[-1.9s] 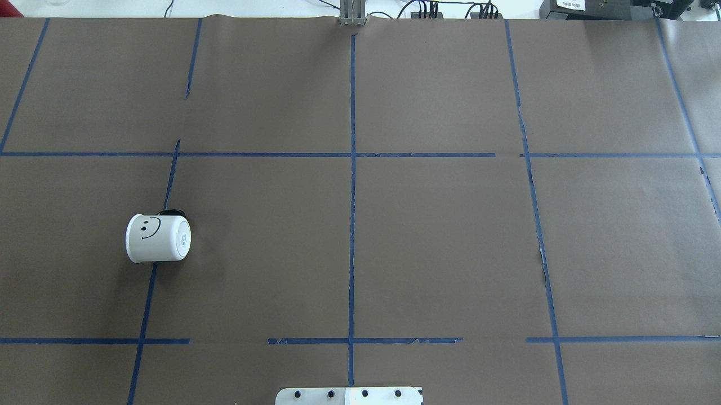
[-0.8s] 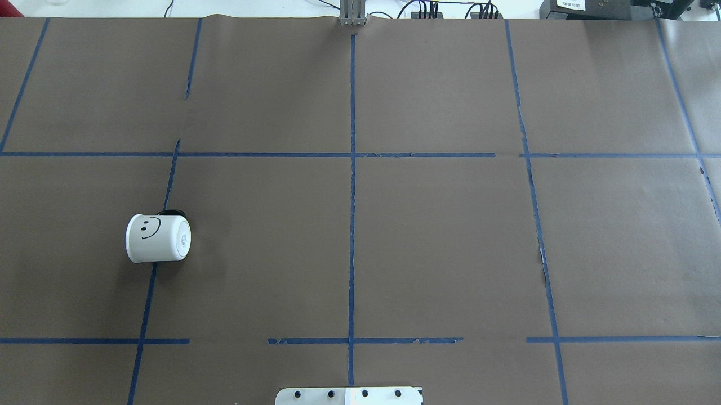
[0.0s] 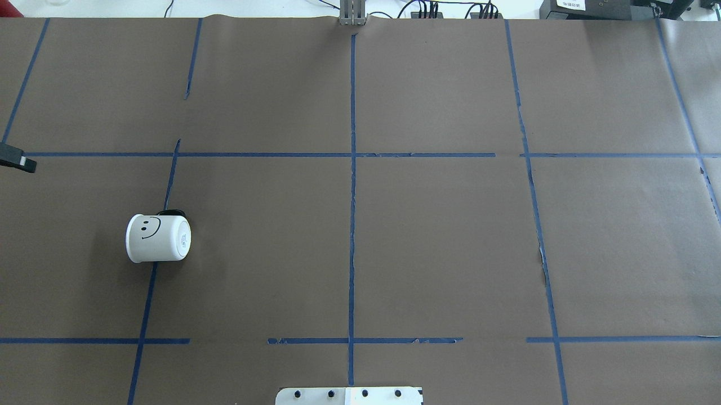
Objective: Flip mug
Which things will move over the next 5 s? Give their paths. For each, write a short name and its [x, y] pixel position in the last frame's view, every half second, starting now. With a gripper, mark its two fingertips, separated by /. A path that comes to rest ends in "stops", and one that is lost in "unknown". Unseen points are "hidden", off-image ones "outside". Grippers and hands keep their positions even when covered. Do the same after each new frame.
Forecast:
white smiley mug with black handle: [159, 237] [159, 237] [159, 237] [159, 237] [159, 237] [159, 237] [160, 239] [161, 240] [163, 237] [188, 214] [217, 202]
robot's left gripper: outside/[38, 172] [89, 217]/[120, 209] [115, 224]/[137, 212] [118, 224]/[133, 215] [132, 235]/[143, 229] [147, 243]/[154, 238] [155, 242]/[160, 236] [152, 238]/[157, 228] [154, 234]/[158, 226] [180, 204]/[180, 203] [229, 188]/[229, 187]

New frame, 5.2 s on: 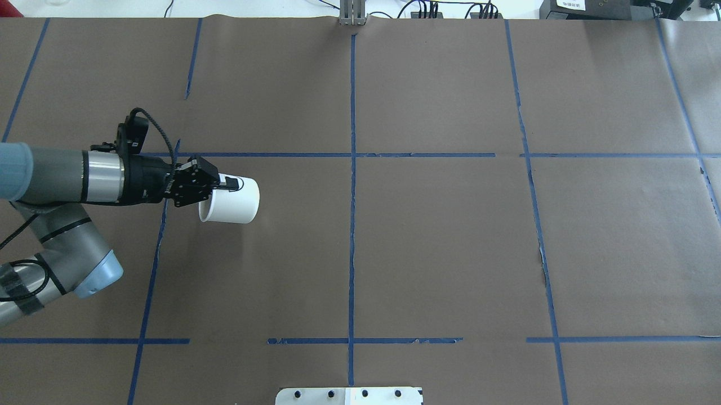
white smiley mug with black handle: [229, 199] [287, 176] [314, 181] [340, 211] [346, 219] stops
robot's left gripper: [249, 181]/[250, 180] [303, 158]/[305, 157] [347, 185]/[349, 184] [360, 208]/[362, 207] [360, 213]/[362, 212] [356, 213]/[366, 208] [346, 213]/[386, 195] [281, 192]/[328, 179] [141, 128]/[190, 131] outside outside

